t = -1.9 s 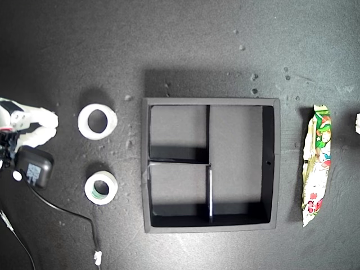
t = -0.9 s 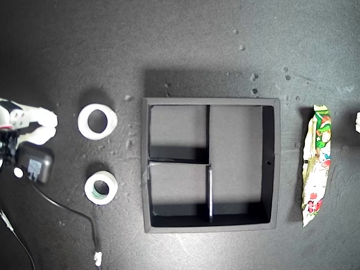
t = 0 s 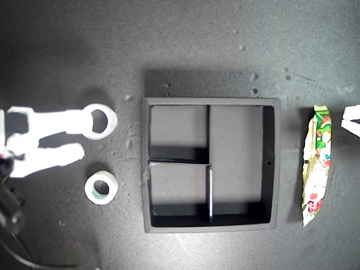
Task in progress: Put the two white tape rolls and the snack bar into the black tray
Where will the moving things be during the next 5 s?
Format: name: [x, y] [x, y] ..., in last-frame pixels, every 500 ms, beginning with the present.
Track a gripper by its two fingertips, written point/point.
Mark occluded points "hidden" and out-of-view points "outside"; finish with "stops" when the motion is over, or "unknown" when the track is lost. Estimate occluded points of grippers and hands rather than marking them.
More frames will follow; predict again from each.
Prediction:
wide white tape roll: [97, 121] [98, 117] [98, 113] [99, 112] [103, 116] [129, 133] [156, 143] [172, 143] stops
green wrapped snack bar: [317, 164] [317, 164] [317, 164] [317, 164] [317, 164] [315, 164] [321, 168] [321, 176] [299, 163] [288, 158] [251, 160]
robot's left gripper: [86, 152]/[92, 135] [85, 172]/[95, 157] [86, 152]/[94, 137] [87, 140]/[94, 125] [94, 129]/[95, 127] [126, 156]/[128, 154] [146, 156]/[147, 155] [164, 158]/[165, 156] [161, 155]/[163, 152] [174, 157]/[181, 148] [117, 189]/[123, 178]
robot's right gripper: [340, 122]/[340, 122] [332, 137]/[332, 130] [336, 170]/[333, 159] [336, 179]/[333, 169] [342, 187]/[340, 184] [331, 173]/[315, 167] [324, 166]/[314, 161] [328, 172]/[326, 171] [291, 150]/[291, 148] [292, 151]/[291, 150] [240, 154]/[239, 154]

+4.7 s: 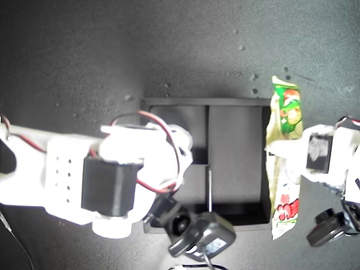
white tape roll with green core: hidden hidden [100, 188] [95, 188] [91, 187] [101, 196] [152, 201] [169, 202] stops
green wrapped snack bar: [285, 157] [235, 158] [211, 154] [213, 153] [215, 152] [215, 152] [215, 152] [216, 152] [224, 150] stops
robot's left gripper: [164, 165]/[172, 155] [97, 219]/[105, 206] [78, 214]/[93, 191] [85, 216]/[96, 196] [86, 210]/[96, 192] [90, 209]/[91, 207] [142, 220]/[143, 218] [167, 214]/[171, 209] [146, 219]/[152, 210] [90, 158]/[91, 157] [59, 138]/[59, 138]
robot's right gripper: [275, 150]/[273, 150] [233, 155]/[231, 155] [240, 147]/[217, 147] [249, 132]/[232, 128] [288, 118]/[283, 111] [315, 125]/[315, 125] outside [357, 155]/[357, 155] [349, 161]/[349, 161] [341, 146]/[341, 146] [351, 135]/[351, 135]

